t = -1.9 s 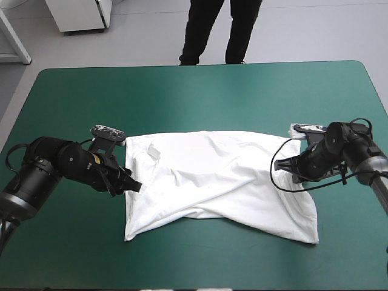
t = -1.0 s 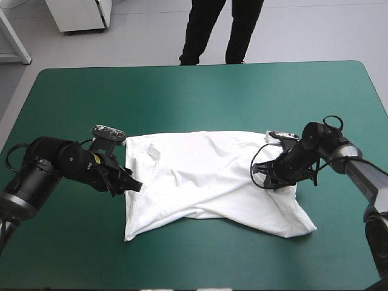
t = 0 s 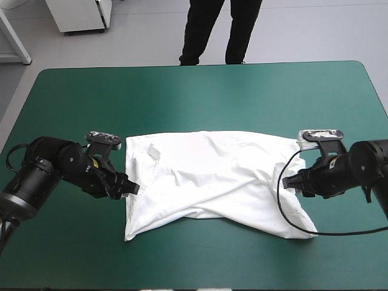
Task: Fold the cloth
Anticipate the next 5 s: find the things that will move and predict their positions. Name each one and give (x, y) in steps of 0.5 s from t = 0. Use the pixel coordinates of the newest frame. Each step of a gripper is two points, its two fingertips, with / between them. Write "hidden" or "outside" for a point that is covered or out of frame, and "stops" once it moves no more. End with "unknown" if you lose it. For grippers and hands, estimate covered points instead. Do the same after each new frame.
white cloth: (218, 179) (218, 179) (218, 179) (218, 179) (218, 179) (218, 179) (218, 179) (218, 173) (217, 164) (217, 157) (216, 152)
left gripper: (127, 196)/(112, 189) (131, 214)/(115, 208) (136, 231)/(118, 227) (133, 234)/(126, 232) (132, 233)/(128, 233) (132, 233)/(128, 233) (132, 233)/(128, 233) (134, 211)/(131, 210) (137, 182)/(134, 181) (140, 157)/(137, 156) (143, 145)/(139, 144)
right gripper: (292, 193)/(307, 195) (296, 193)/(311, 197) (300, 194)/(315, 199) (303, 220)/(317, 225) (300, 238)/(314, 241) (298, 238)/(304, 238) (304, 237)/(307, 237) (303, 212)/(307, 212) (301, 181)/(304, 181) (297, 154)/(301, 154) (288, 140)/(291, 140)

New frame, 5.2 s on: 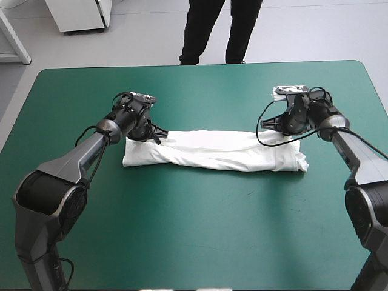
white cloth: (215, 150) (215, 150) (215, 150) (215, 150) (215, 150) (215, 150) (215, 150) (215, 150) (215, 150) (214, 150) (208, 146)
left gripper: (144, 140)/(140, 139) (151, 134)/(136, 132) (179, 139)/(166, 134) (208, 145)/(196, 136) (211, 153)/(205, 148) (213, 160)/(210, 158) stops
right gripper: (284, 135)/(287, 135) (275, 139)/(292, 139) (281, 134)/(298, 135) (287, 129)/(305, 131) (294, 128)/(311, 130) (300, 127)/(317, 131) (303, 144)/(318, 151) (290, 154)/(306, 161) (286, 160)/(298, 165) (288, 160)/(291, 159) (271, 139)/(274, 137)

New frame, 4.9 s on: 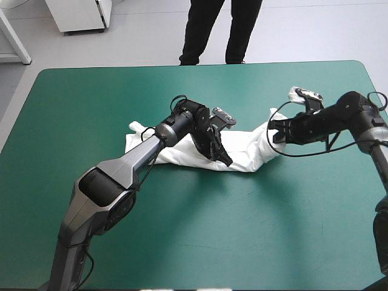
white cloth: (209, 147) (203, 142) (198, 136) (195, 134) (189, 137) (176, 142) (171, 147) stops
left gripper: (213, 161)/(210, 158) (204, 155)/(200, 152) (195, 149)/(191, 146) (166, 164)/(163, 161) (137, 185)/(134, 182) (124, 194)/(121, 191) (120, 197)/(117, 194) (122, 198)/(119, 195) stops
right gripper: (273, 141)/(276, 139) (262, 128)/(264, 126) (251, 115)/(253, 113) (244, 108)/(246, 106) (222, 111)/(225, 109) (178, 119)/(181, 118) (150, 142)/(153, 141) (142, 152)/(147, 151) (145, 141)/(157, 138) (166, 123)/(178, 121) (207, 136)/(221, 133)

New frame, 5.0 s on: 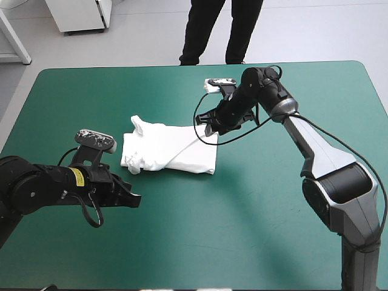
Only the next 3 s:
white cloth: (170, 148) (170, 148) (170, 148) (185, 149) (239, 150) (297, 149) (329, 152)
right gripper: (207, 136)/(221, 133) (211, 158)/(224, 153) (206, 157)/(211, 155) (225, 159)/(228, 158) (281, 159)/(284, 158) (340, 162)/(343, 160) (375, 170)/(376, 167)

